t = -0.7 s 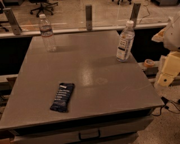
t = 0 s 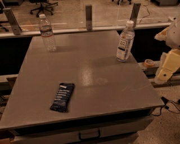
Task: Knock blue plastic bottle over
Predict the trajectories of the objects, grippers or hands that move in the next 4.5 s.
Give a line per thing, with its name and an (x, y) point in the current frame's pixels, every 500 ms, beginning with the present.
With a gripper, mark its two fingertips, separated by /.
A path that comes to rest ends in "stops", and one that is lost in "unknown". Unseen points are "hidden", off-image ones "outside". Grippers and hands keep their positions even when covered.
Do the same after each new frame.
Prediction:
clear plastic tea bottle with white and blue label: (125, 43) (125, 43) (125, 43) (124, 43) (108, 51) (93, 60) (94, 61) stops
robot gripper with yellow fingers: (155, 37)/(157, 82) (154, 35)/(149, 70) (146, 34)/(139, 63) (133, 33)/(127, 61) (117, 32)/(114, 61) (108, 31)/(106, 61) (114, 29)/(113, 59) (130, 17)/(132, 50) (146, 6)/(147, 41) (157, 0)/(156, 35)

